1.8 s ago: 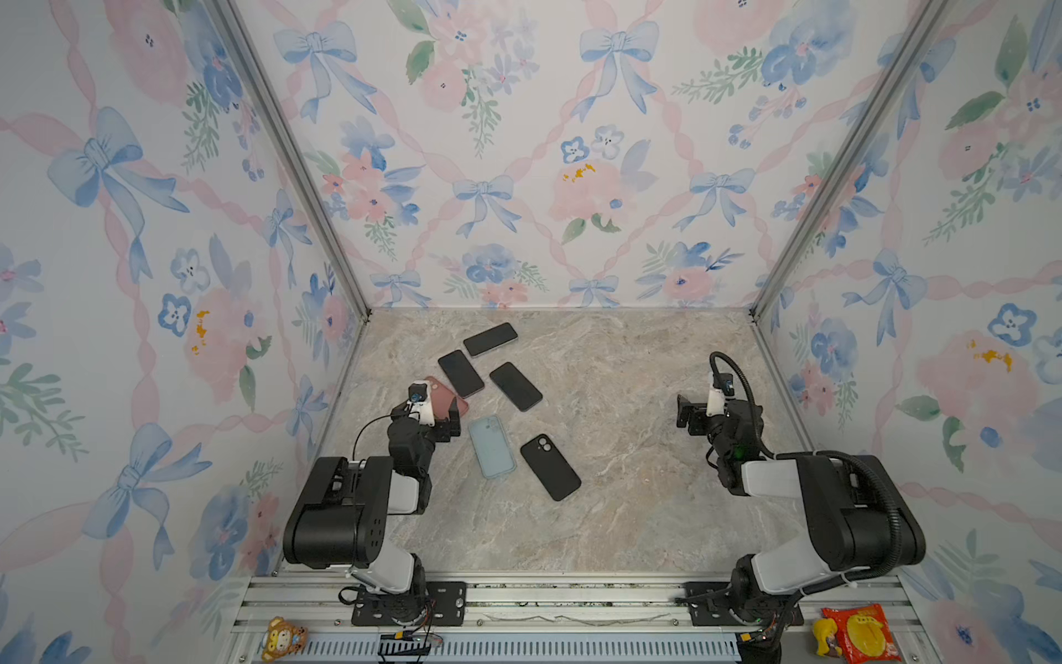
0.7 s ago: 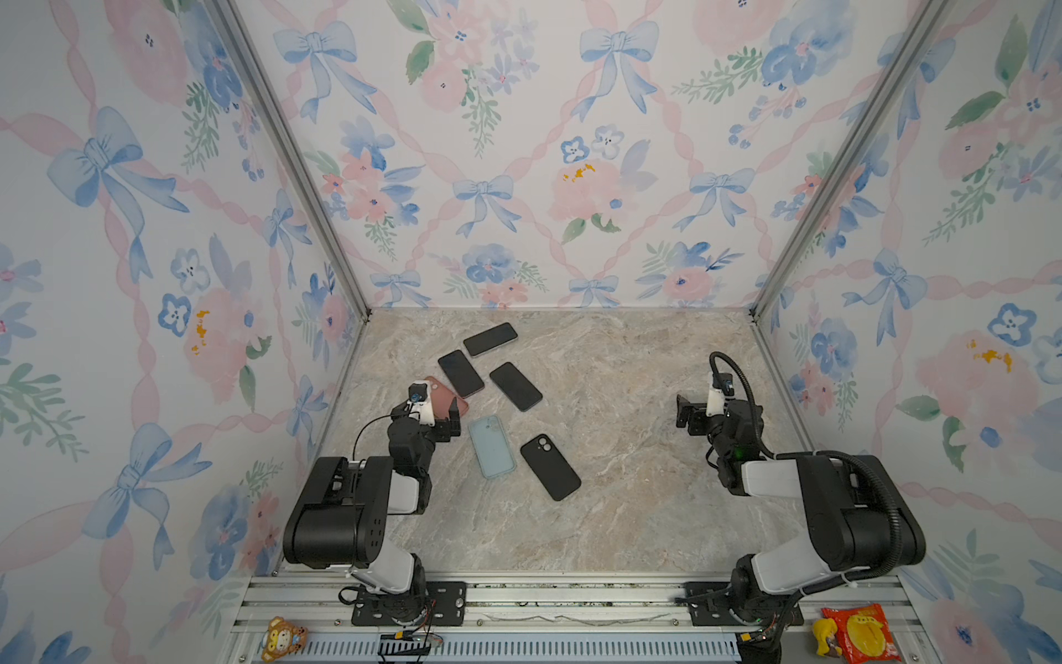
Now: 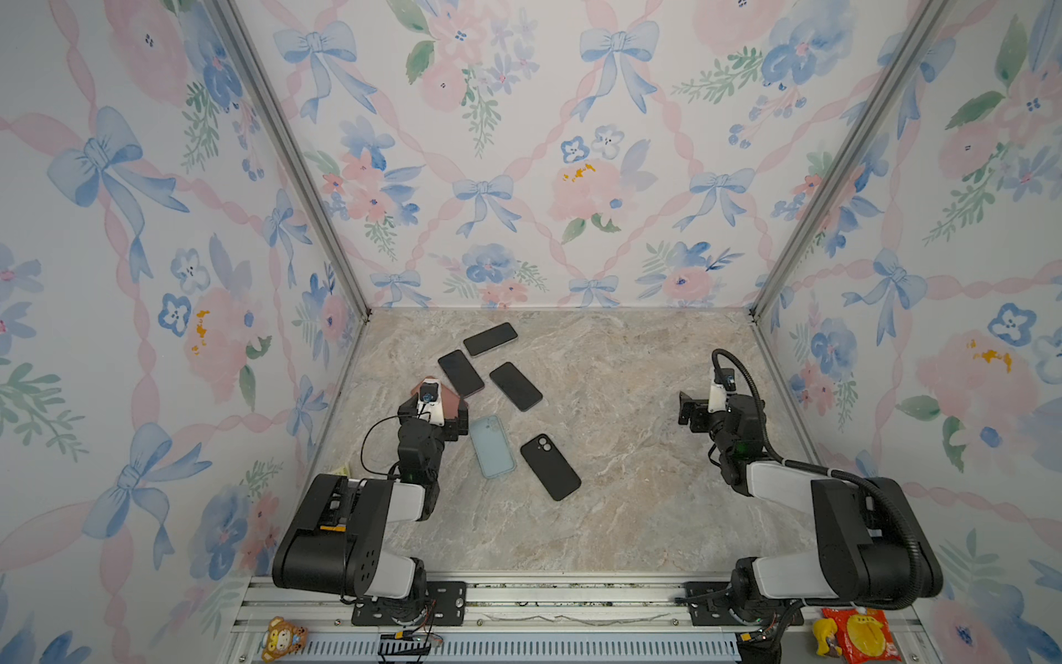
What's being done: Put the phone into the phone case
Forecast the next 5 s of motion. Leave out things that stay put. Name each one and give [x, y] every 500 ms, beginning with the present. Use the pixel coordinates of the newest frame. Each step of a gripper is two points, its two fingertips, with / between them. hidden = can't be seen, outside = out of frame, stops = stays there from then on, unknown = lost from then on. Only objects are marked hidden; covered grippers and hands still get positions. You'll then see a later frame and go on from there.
black phone: [516, 387] [516, 387] [516, 387] [516, 387] [516, 387] [516, 387] [516, 388] [516, 388] [519, 388] [543, 395] [574, 419]
robot's left gripper: [421, 394]/[463, 398] [459, 387]/[500, 384] [476, 423]/[516, 418] [477, 436]/[515, 429] [472, 431]/[508, 420] [476, 416]/[511, 404] [475, 416]/[510, 404] [476, 417]/[511, 405] [477, 417]/[512, 404] [484, 417]/[518, 405] [502, 420]/[536, 410]
robot's right gripper: [680, 395]/[720, 394] [602, 392]/[640, 380] [550, 446]/[582, 425] [546, 449]/[575, 430] [529, 424]/[557, 404] [521, 403]/[549, 383] [516, 408]/[542, 388] [517, 405]/[541, 387] [520, 403]/[541, 389] [544, 407]/[566, 395] [576, 433]/[598, 420]

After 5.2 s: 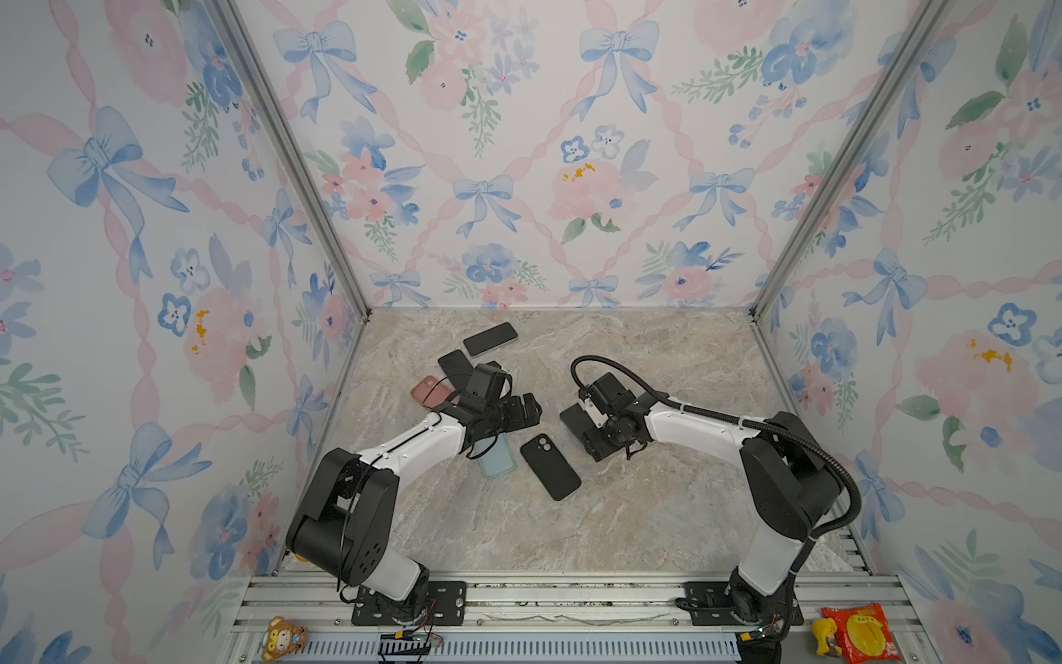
black phone: [586, 432] [601, 465] [607, 471] [609, 472] [608, 470] [608, 468] stops
robot's left gripper: [505, 420]/[540, 411] [512, 420]/[547, 412] [515, 422]/[550, 415] [520, 419]/[554, 412] [529, 416]/[563, 409] [540, 417]/[573, 411] [551, 415]/[580, 409] [576, 430]/[591, 426] [587, 435]/[595, 432] stops
robot's right gripper: [587, 448]/[610, 435] [602, 484]/[626, 469] [607, 492]/[633, 479] [606, 490]/[637, 476] [602, 484]/[633, 471] [599, 480]/[626, 470] [600, 475]/[626, 468] stops

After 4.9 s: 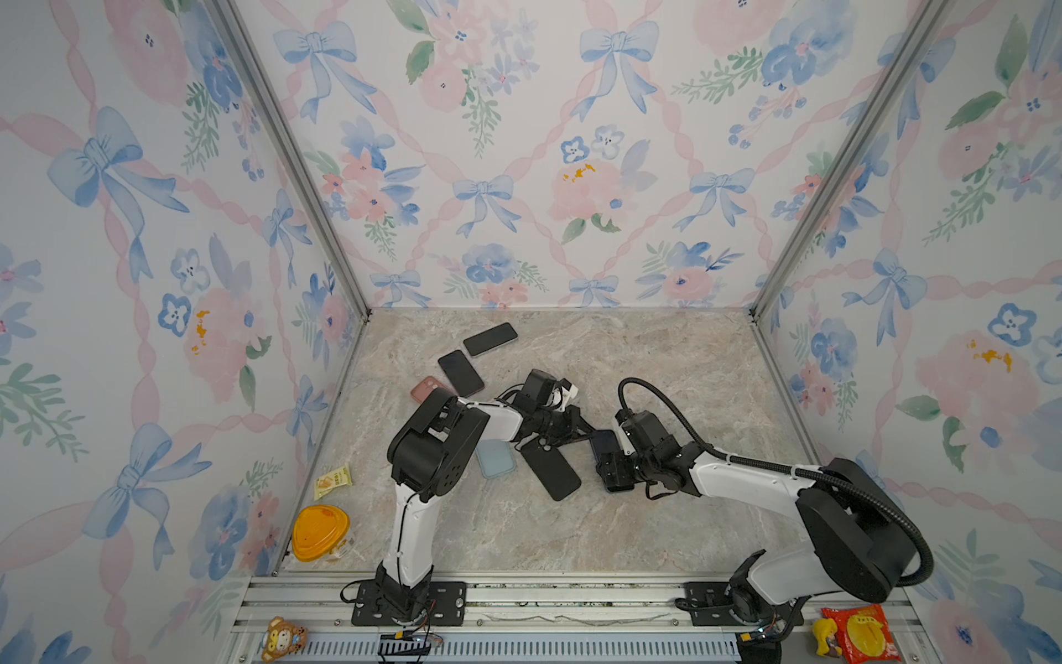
black phone: [611, 460] [611, 461] [614, 434] [614, 413] [610, 408] [606, 403] [604, 405] [599, 412] [607, 442] stops
robot's left gripper: [593, 436]/[595, 435] [596, 435]/[597, 435] [596, 418]/[597, 417] [589, 391]/[590, 390] [585, 387]/[586, 386] [579, 388]/[579, 387] [576, 390]/[576, 389] [564, 404]/[572, 395] [539, 415]/[558, 413] [524, 435]/[542, 438] [529, 440]/[534, 441]
robot's right gripper: [598, 469]/[626, 464] [610, 456]/[641, 460] [639, 448]/[660, 459] [635, 436]/[645, 453] [627, 418]/[629, 429] [625, 418]/[626, 424] [624, 419]/[624, 423] [620, 422]/[621, 424] [625, 448]/[626, 449] stops

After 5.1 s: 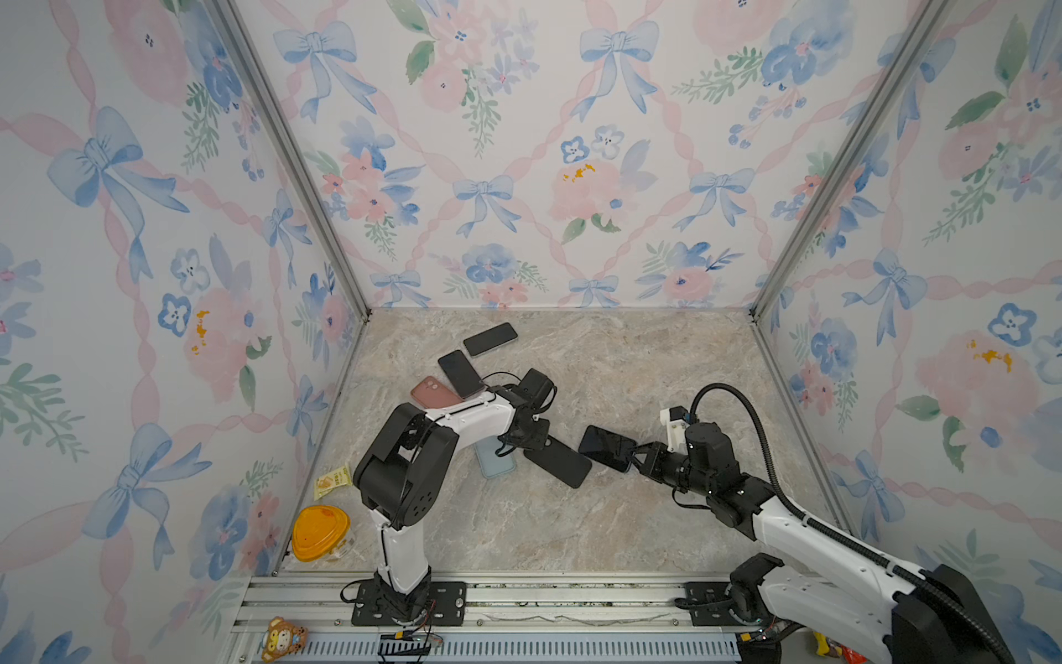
black phone: [609, 448] [614, 440] [604, 448] [587, 455] [578, 453] [575, 452] [574, 451] [572, 450] [571, 451] [575, 456] [576, 459]
robot's left gripper: [530, 441]/[533, 441] [533, 442]/[534, 442] [542, 448]/[546, 449] [533, 443]/[549, 441] [533, 449]/[550, 447] [535, 449]/[551, 446] [539, 450]/[555, 447] [542, 452]/[558, 450] stops
robot's right gripper: [625, 452]/[627, 453] [631, 443]/[633, 444] [619, 448]/[621, 449] [607, 453]/[609, 454] [598, 451]/[600, 452] [598, 448]/[600, 449] [597, 450]/[599, 451] [594, 449]/[595, 450] [594, 452]/[597, 454] [593, 455]/[599, 459] [592, 457]/[603, 462]

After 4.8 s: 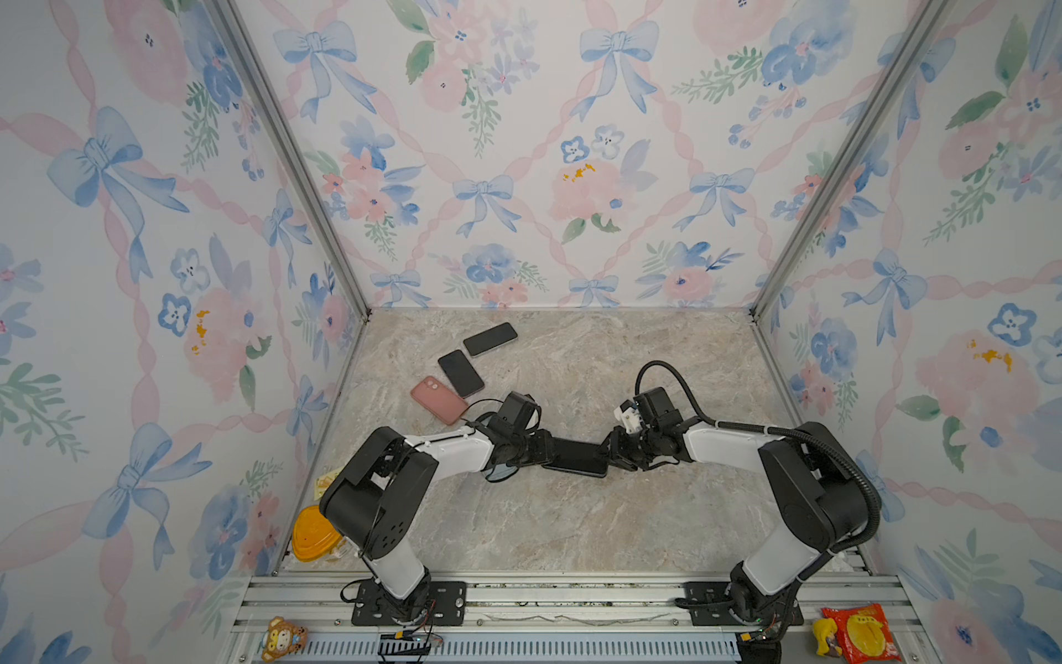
robot's right gripper: [593, 456]/[601, 461] [591, 458]/[607, 463] [596, 458]/[615, 462] [605, 461]/[623, 463] [601, 464]/[618, 466] [599, 468]/[616, 469] [598, 470]/[612, 472] stops

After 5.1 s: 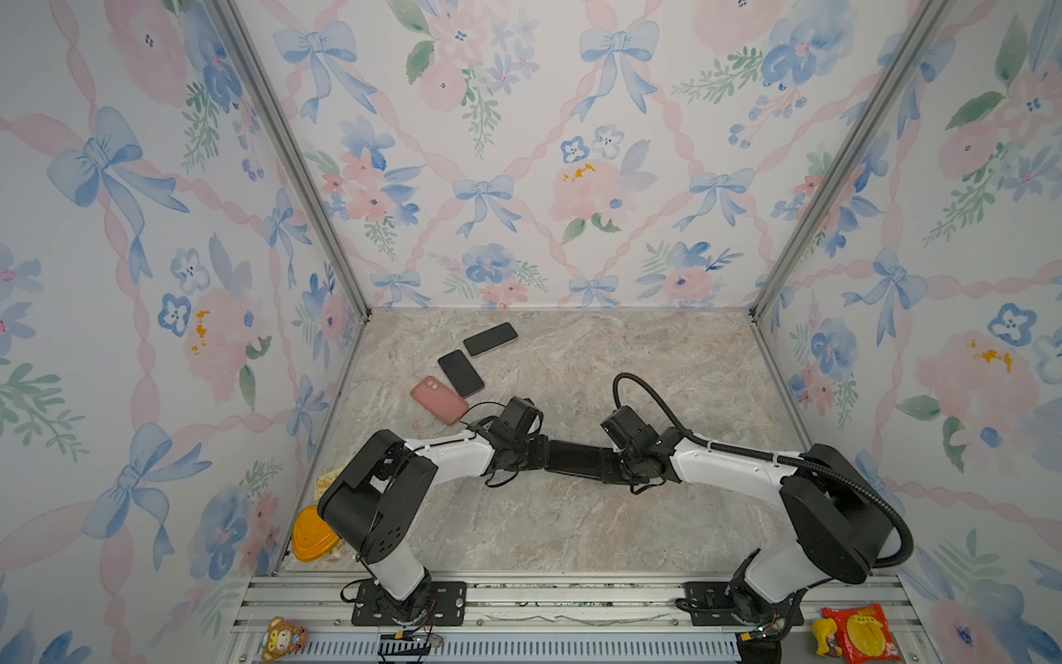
robot's left gripper: [546, 458]/[549, 458] [546, 458]/[549, 458] [539, 465]/[556, 465] [547, 481]/[570, 479] [556, 477]/[576, 474] [569, 465]/[586, 463] [568, 469]/[582, 467] [567, 484]/[584, 479] [578, 484]/[586, 481] stops
robot's right gripper: [597, 473]/[609, 474] [596, 474]/[607, 475] [596, 475]/[612, 473] [587, 447]/[606, 443] [582, 452]/[598, 449] [591, 461]/[606, 459] [605, 455]/[620, 457] [603, 467]/[619, 471] [599, 469]/[615, 471] stops

